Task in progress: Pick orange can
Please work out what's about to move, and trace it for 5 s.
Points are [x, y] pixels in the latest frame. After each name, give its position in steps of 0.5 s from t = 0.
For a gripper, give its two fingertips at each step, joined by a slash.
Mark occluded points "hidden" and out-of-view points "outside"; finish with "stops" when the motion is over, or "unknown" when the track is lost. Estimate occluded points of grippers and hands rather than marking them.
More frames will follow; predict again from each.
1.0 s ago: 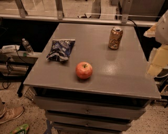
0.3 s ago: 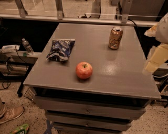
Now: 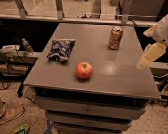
orange soda can: [115, 38] [115, 38] [115, 38] [115, 38] [115, 38] [115, 38] [115, 38] [115, 38] [115, 38] [116, 34] [118, 29]
robot gripper: [139, 68]/[144, 33] [137, 65]/[142, 32] [131, 59]/[140, 29] [124, 52]/[136, 28] [119, 49]/[132, 29] [115, 46]/[128, 29] [111, 44]/[124, 29] [108, 41]/[119, 29] [108, 38]/[113, 31] [110, 33]/[115, 28] [112, 27]/[117, 22]

